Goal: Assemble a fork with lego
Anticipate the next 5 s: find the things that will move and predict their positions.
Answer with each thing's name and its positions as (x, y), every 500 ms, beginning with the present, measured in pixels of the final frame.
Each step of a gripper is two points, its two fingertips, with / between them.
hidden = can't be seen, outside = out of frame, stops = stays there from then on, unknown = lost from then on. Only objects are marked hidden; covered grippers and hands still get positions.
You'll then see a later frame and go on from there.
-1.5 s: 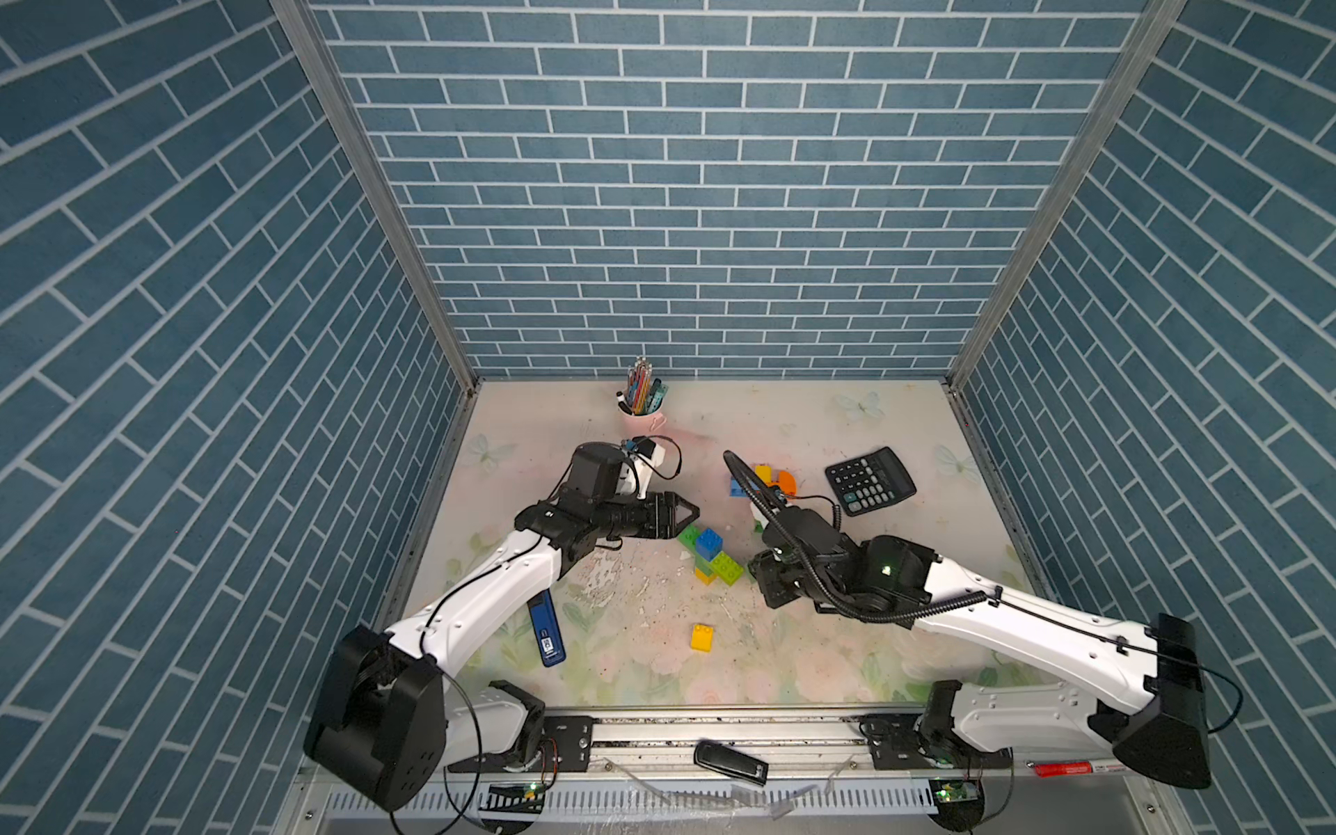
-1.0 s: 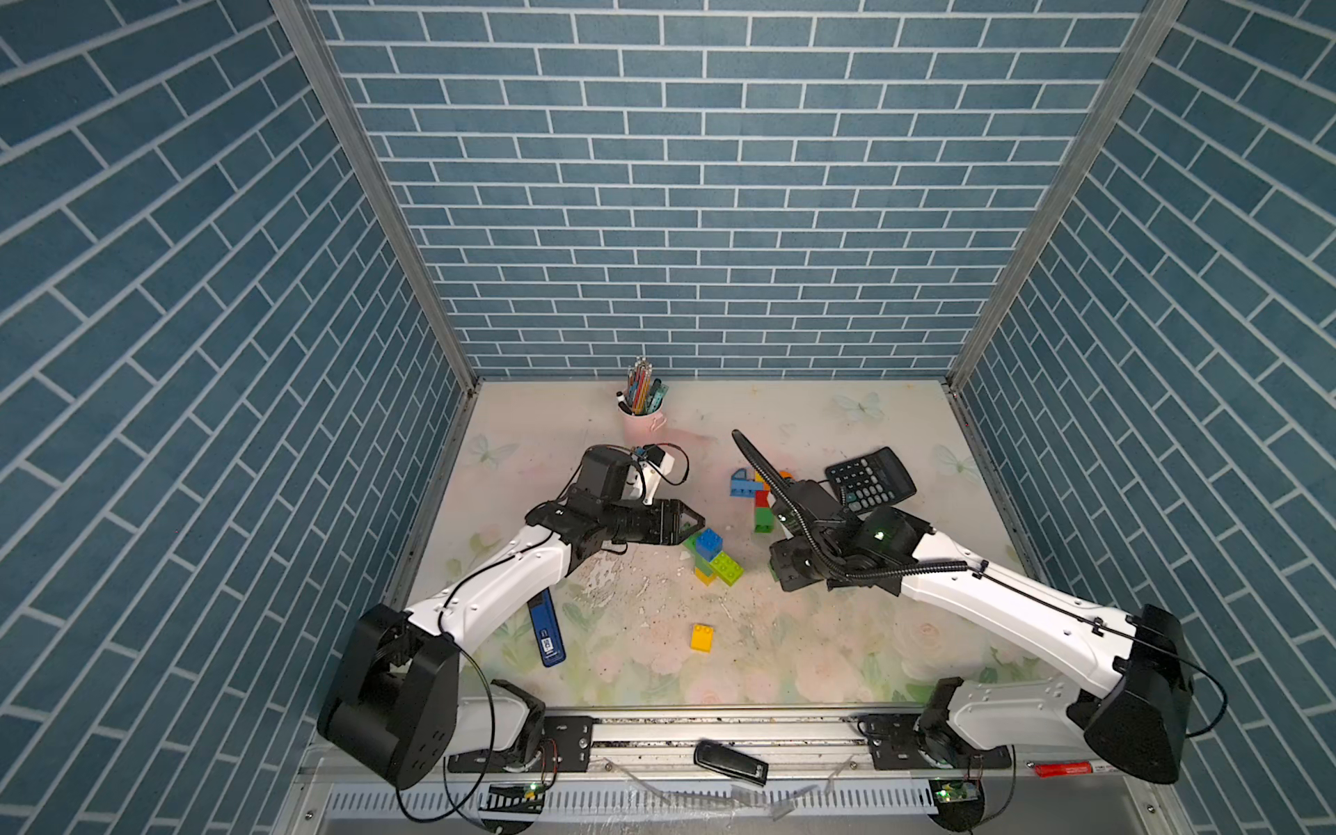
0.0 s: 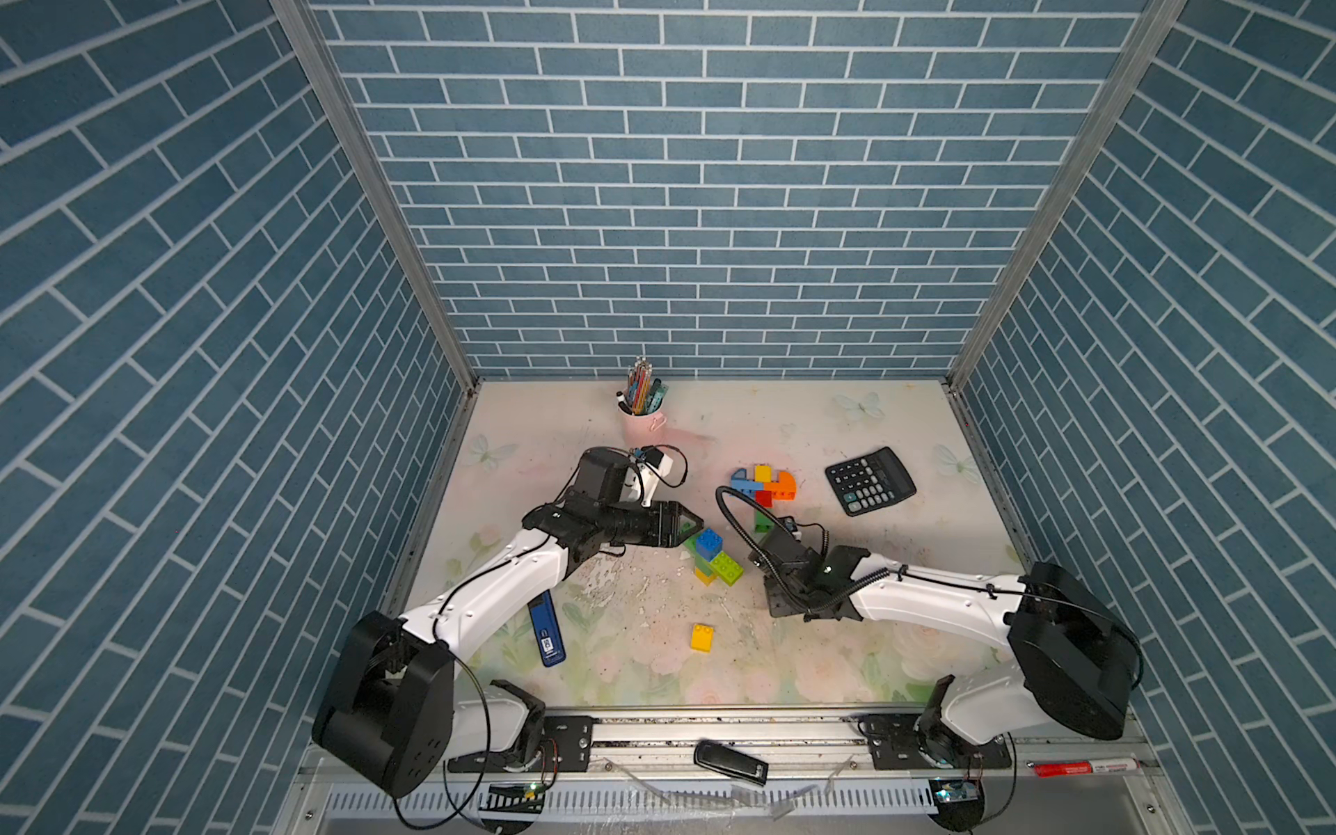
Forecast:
robot's right gripper: (777, 594)/(793, 591) (782, 585)/(799, 583) (767, 555)/(784, 550) (737, 560)/(752, 550) (724, 572)/(737, 560) stops

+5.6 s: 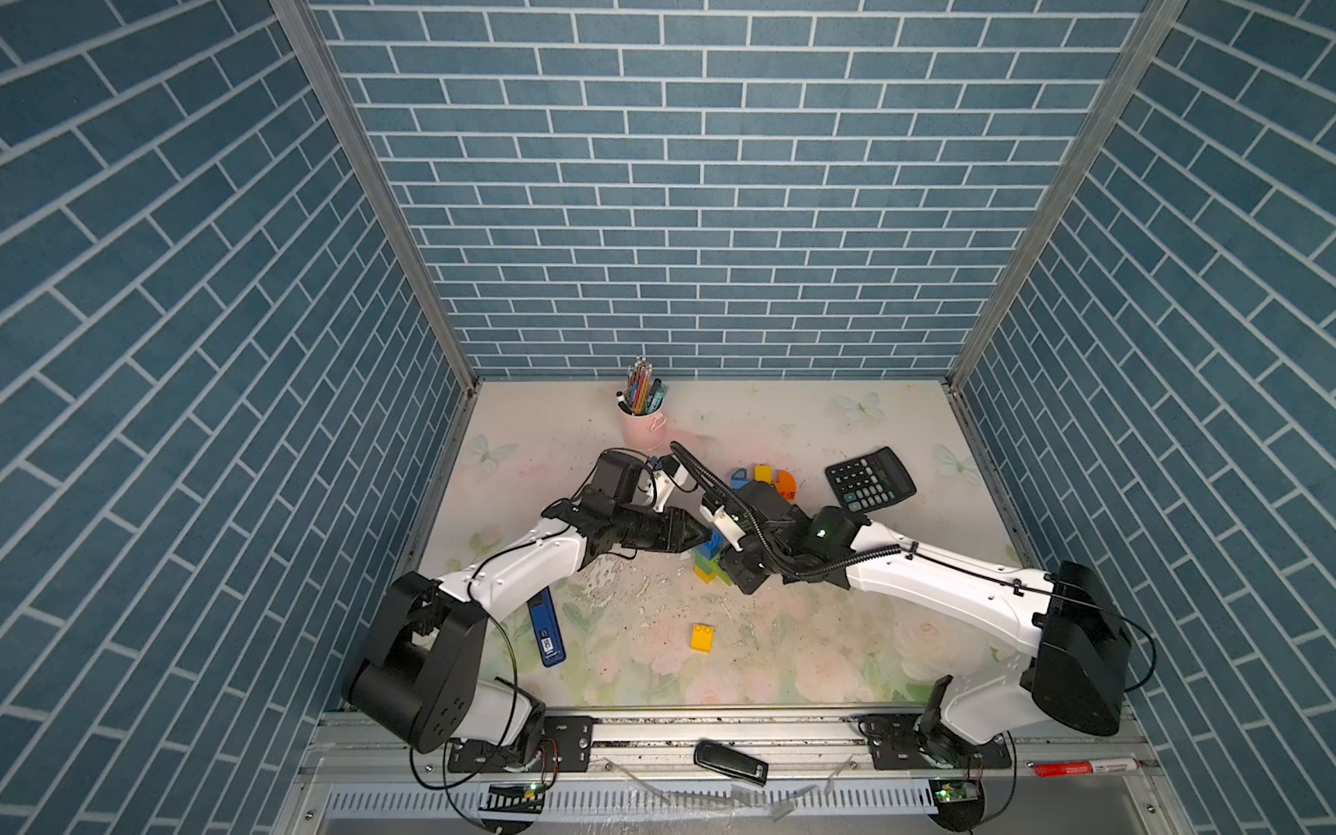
robot's left gripper: (699, 536)/(710, 536) (699, 536)/(709, 536) (698, 536)/(709, 536) (698, 536)/(709, 536) (698, 536)/(709, 536) (698, 536)/(708, 536) (698, 536)/(708, 536) (698, 535)/(708, 535) (696, 530)/(712, 530) (664, 514)/(685, 514) (605, 526)/(627, 519)
robot's right gripper: (722, 563)/(735, 552) (718, 545)/(765, 526) (718, 535)/(744, 552) (721, 551)/(736, 577) (718, 550)/(724, 571) (722, 549)/(726, 567) (723, 549)/(729, 576) (731, 552)/(766, 569) (721, 605)/(767, 608) (697, 608)/(736, 605) (685, 632)/(724, 627)

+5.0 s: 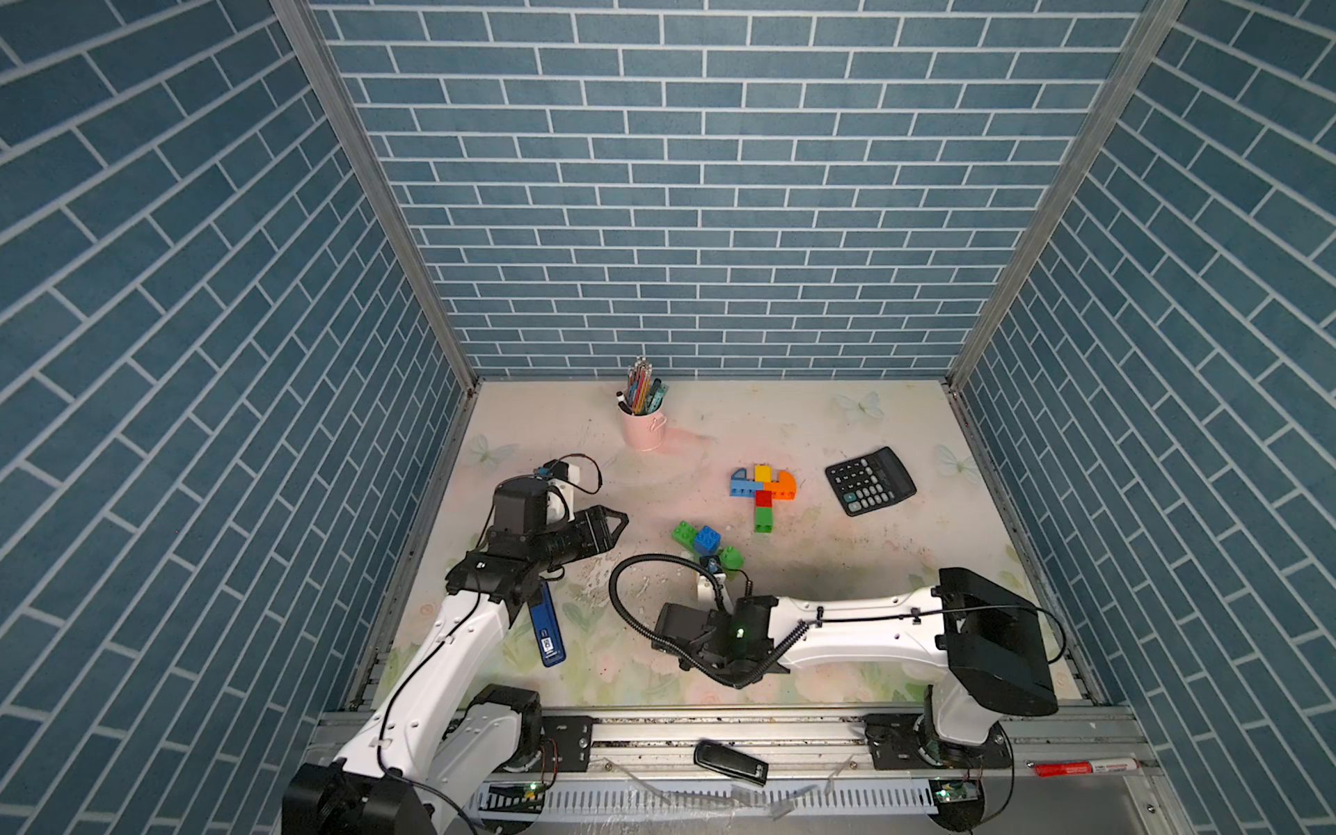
robot's left gripper: (605, 526)/(627, 519) (605, 526)/(627, 519) (605, 527)/(627, 520) (606, 527)/(627, 520) (605, 527)/(626, 520) (594, 523)/(616, 514) (605, 518)/(627, 508) (648, 492)/(671, 484) (664, 500)/(688, 493) (657, 516)/(681, 511) (656, 534)/(680, 530)
robot's right gripper: (685, 632)/(724, 627) (682, 636)/(717, 631) (673, 635)/(702, 629) (677, 634)/(698, 630) (680, 631)/(697, 625) (666, 622)/(682, 614) (693, 593)/(709, 584) (705, 592)/(720, 581) (725, 584)/(741, 576) (743, 565)/(759, 559) (746, 551)/(763, 547)

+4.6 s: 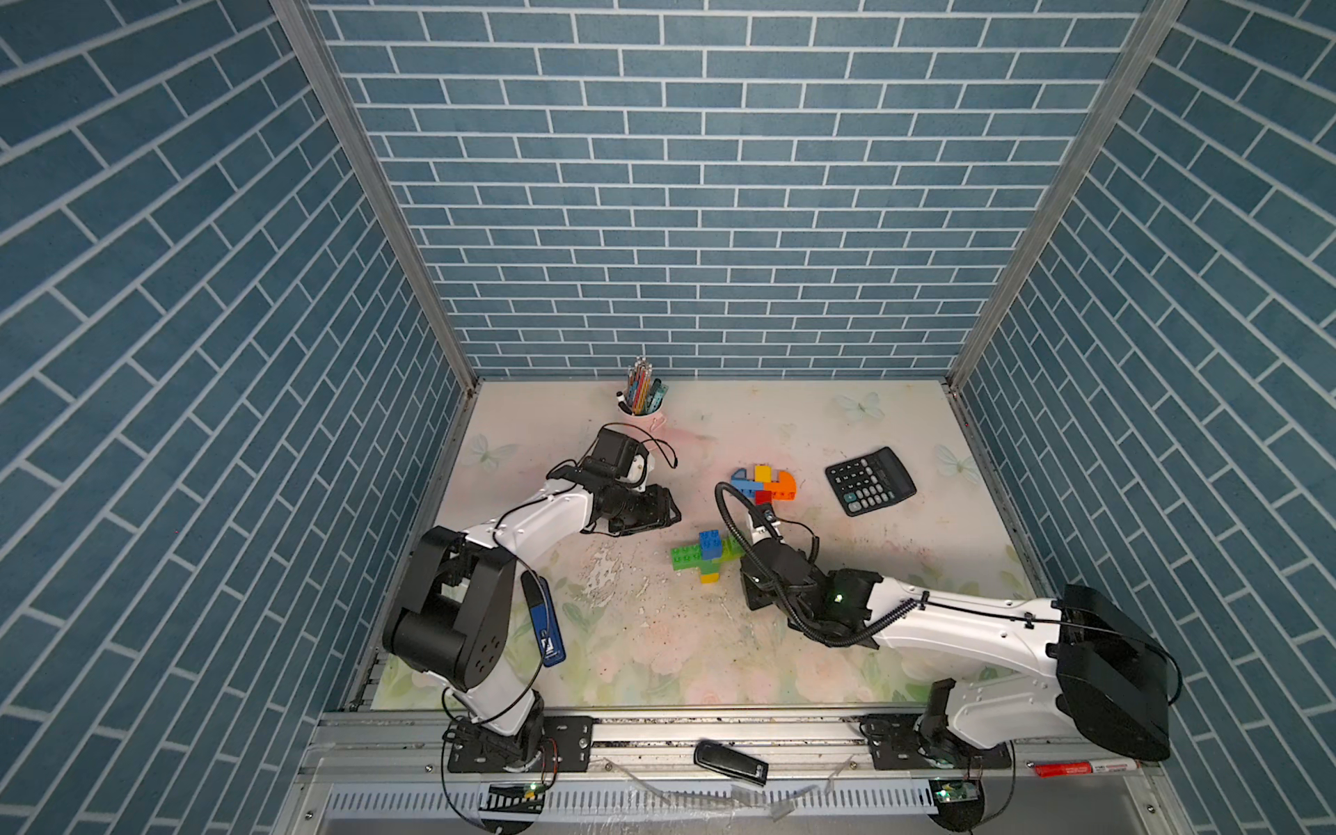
yellow lego brick: hidden hidden hidden hidden (738, 527) (734, 522) (735, 517) (753, 515) (771, 528) (777, 549) (776, 551)
green lego brick: (733, 547) (735, 536) (728, 524) (723, 521) (718, 519) (710, 520) (704, 522) (705, 522) (708, 522) hidden hidden
robot's left gripper: (656, 522)/(680, 517) (655, 539)/(680, 534) (660, 552)/(685, 548) (672, 566)/(698, 563) (677, 573)/(704, 570) (684, 572)/(713, 568) (687, 573)/(716, 569) (682, 544)/(710, 544) (697, 516)/(714, 517) (711, 516)/(723, 517) (714, 518)/(724, 519)
robot's right gripper: (744, 560)/(760, 555) (746, 549)/(763, 545) (740, 537)/(756, 533) (737, 530)/(752, 526) (731, 525)/(745, 519) (722, 517)/(733, 510) (716, 518)/(727, 510) (753, 498)/(767, 491) (758, 534)/(773, 526) (770, 544)/(784, 535) (768, 546)/(783, 537)

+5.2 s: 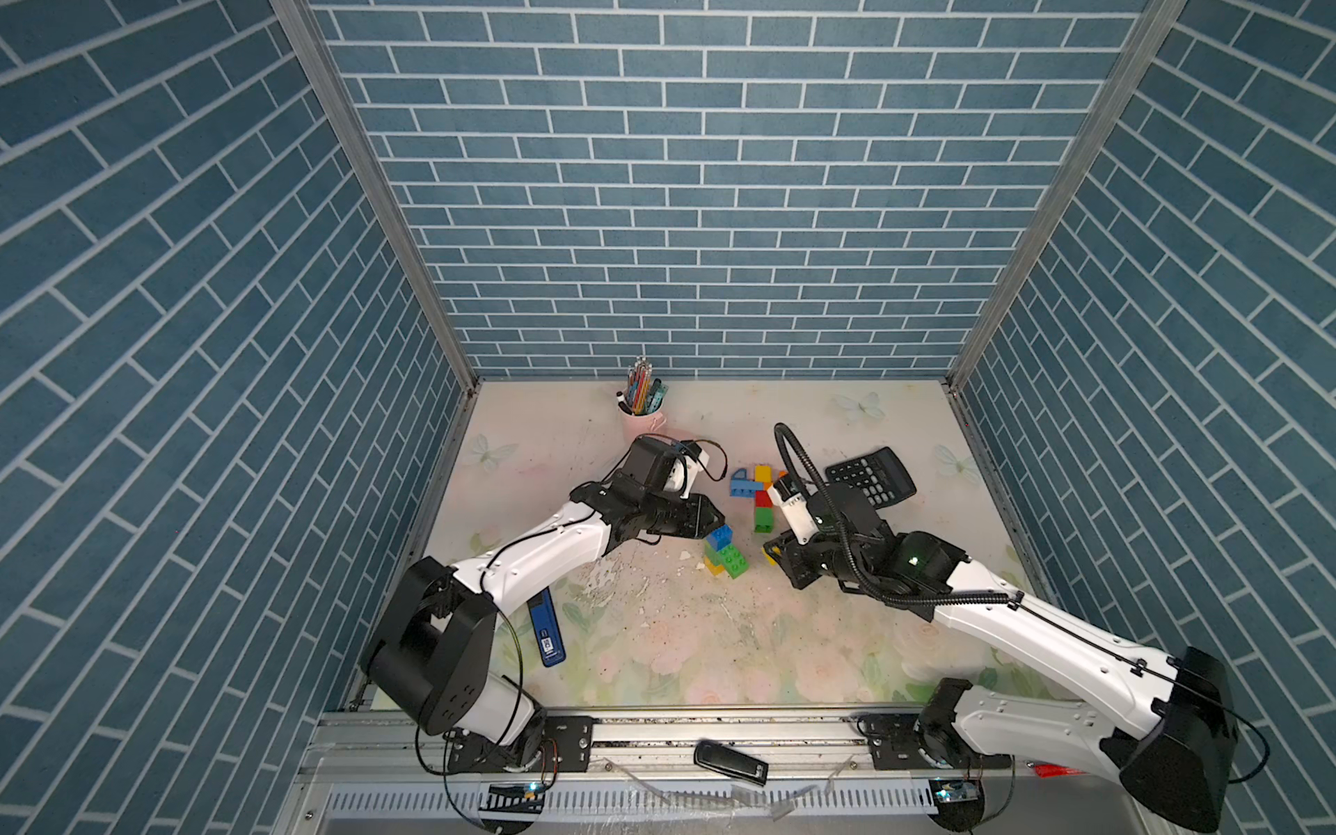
yellow lego brick: (774, 553) (766, 557) (751, 553) (746, 552) (748, 552) (751, 551) (754, 549) (754, 549) (756, 526) (759, 538) (755, 544)
robot's right gripper: (767, 548)/(781, 539) (759, 552)/(773, 542) (740, 551)/(754, 541) (736, 549)/(749, 539) (743, 546)/(756, 535) (743, 555)/(754, 543) (746, 550)/(756, 536) (744, 553)/(753, 539) (749, 531)/(759, 517) (755, 543)/(764, 528) (748, 549)/(756, 535)

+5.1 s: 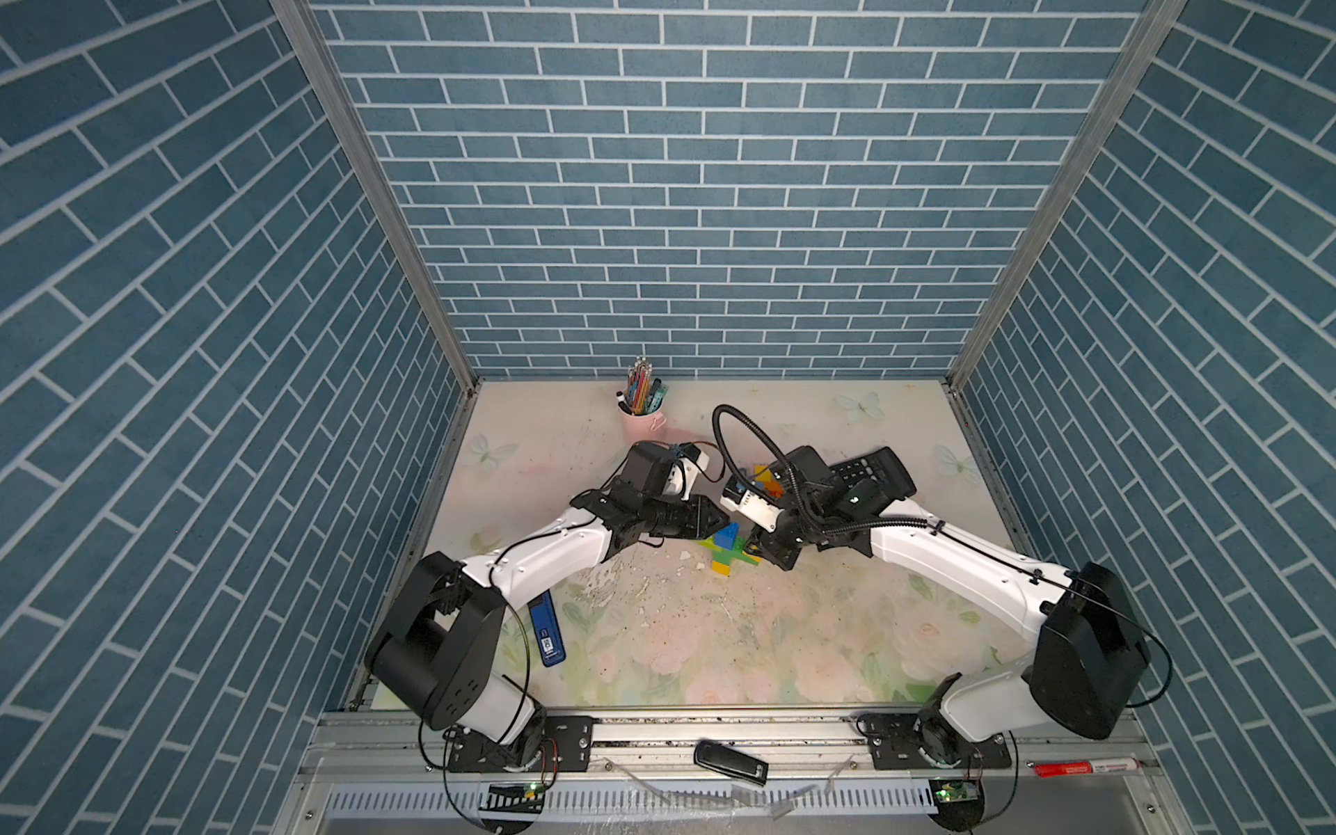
robot's right gripper: (747, 548)/(755, 534) (745, 549)/(752, 534) (743, 548)/(750, 534) (743, 548)/(750, 534) (741, 550)/(750, 530) (736, 540)/(770, 503) (756, 535)/(789, 549) (752, 524)/(764, 552) (747, 528)/(753, 552) stops

